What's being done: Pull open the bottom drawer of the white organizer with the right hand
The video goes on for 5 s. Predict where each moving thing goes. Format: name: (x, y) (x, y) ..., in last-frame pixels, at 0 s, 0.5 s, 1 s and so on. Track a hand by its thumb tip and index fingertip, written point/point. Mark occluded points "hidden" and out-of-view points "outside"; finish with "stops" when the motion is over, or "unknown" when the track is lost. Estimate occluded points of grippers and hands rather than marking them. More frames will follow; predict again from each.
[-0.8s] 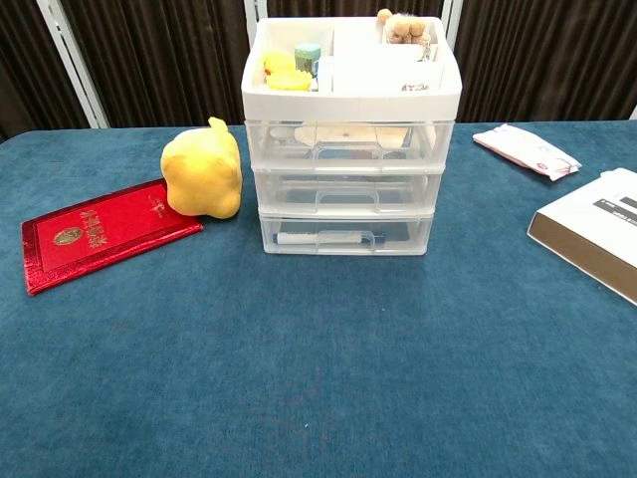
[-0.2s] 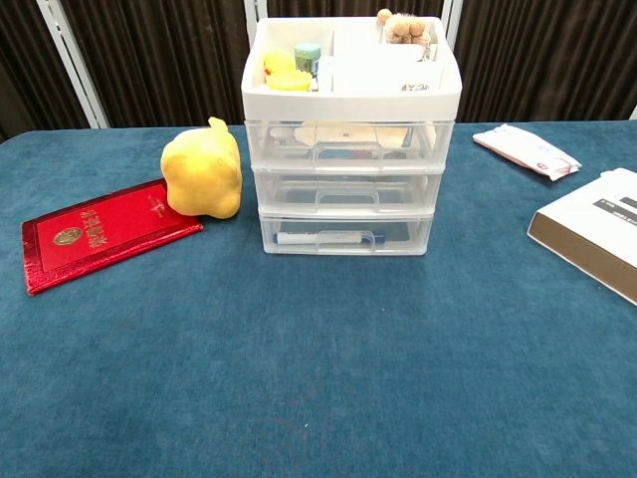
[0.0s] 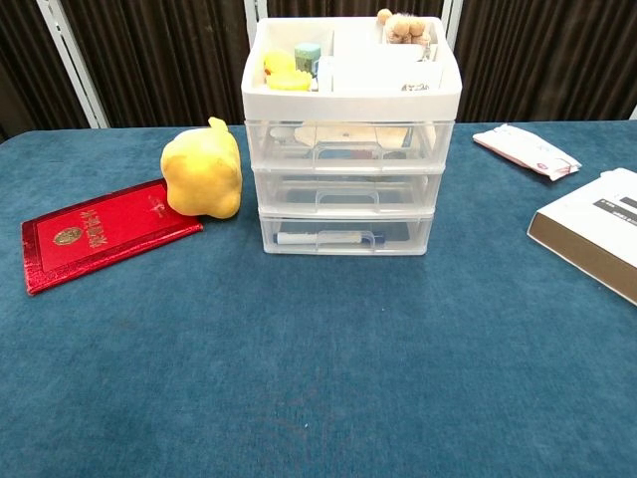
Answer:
clear plastic bottom drawer: (345, 219) (345, 219) (345, 219) (345, 219) (345, 219) (345, 219) (345, 219) (345, 219) (343, 218) (341, 229) (344, 238)
right robot hand: outside (591, 256)/(538, 210) (467, 270)/(439, 240) (395, 272)/(382, 251) (363, 265)/(358, 254) (352, 254)/(345, 251) (350, 243)/(335, 243) (348, 236)/(328, 237) (347, 234)/(322, 235) (348, 253)/(318, 252) (351, 282)/(347, 275)

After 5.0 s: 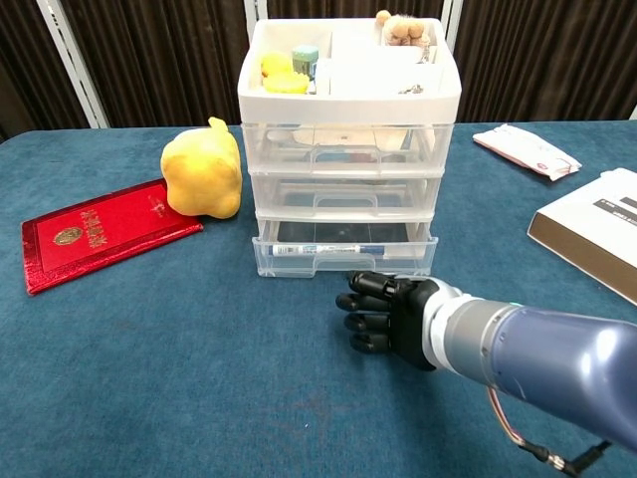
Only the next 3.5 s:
clear plastic bottom drawer: (344, 238) (345, 236) (345, 236) (345, 236) (347, 245) (346, 261) (344, 278) (344, 280)
white marker with blue cap: (327, 250) (328, 252) (328, 252) (328, 252) (330, 265) (329, 287) (325, 309) (325, 312)
right robot hand: (351, 282)/(347, 275) (380, 265)/(372, 234) (438, 252)/(401, 234) (445, 239)/(411, 225) (446, 258)/(411, 249) (450, 282)/(410, 278) (446, 315)/(415, 284) (435, 334)/(423, 260)

